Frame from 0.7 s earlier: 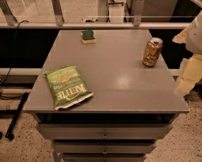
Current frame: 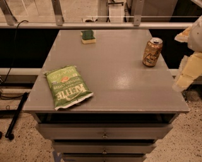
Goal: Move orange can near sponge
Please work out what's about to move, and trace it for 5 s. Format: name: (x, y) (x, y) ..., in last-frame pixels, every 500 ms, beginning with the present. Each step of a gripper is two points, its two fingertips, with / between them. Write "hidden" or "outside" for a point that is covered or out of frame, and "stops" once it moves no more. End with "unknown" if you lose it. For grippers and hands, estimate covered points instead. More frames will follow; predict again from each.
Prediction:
orange soda can: (153, 52) (153, 52) (153, 52) (153, 52) (153, 51) (153, 50) (153, 49) (150, 44) (147, 39) (141, 34) (130, 28)
robot gripper with yellow fingers: (175, 89)/(175, 39) (171, 75)/(180, 34) (165, 65)/(181, 31) (157, 62)/(173, 34) (151, 58)/(166, 37) (148, 55)/(160, 39) (144, 52)/(153, 41) (141, 47)/(150, 36) (138, 41)/(147, 32) (133, 36)/(142, 27) (122, 30)/(130, 22)

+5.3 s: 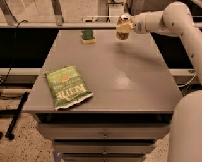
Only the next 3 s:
orange soda can: (124, 27) (116, 29) (110, 31) (108, 33) (106, 33) stops
robot gripper with yellow fingers: (116, 28)/(124, 22) (109, 30)/(116, 24) (103, 32)/(110, 26) (101, 33)/(107, 26) (103, 33)/(111, 26) (109, 34)/(117, 26) (114, 34)/(122, 25)

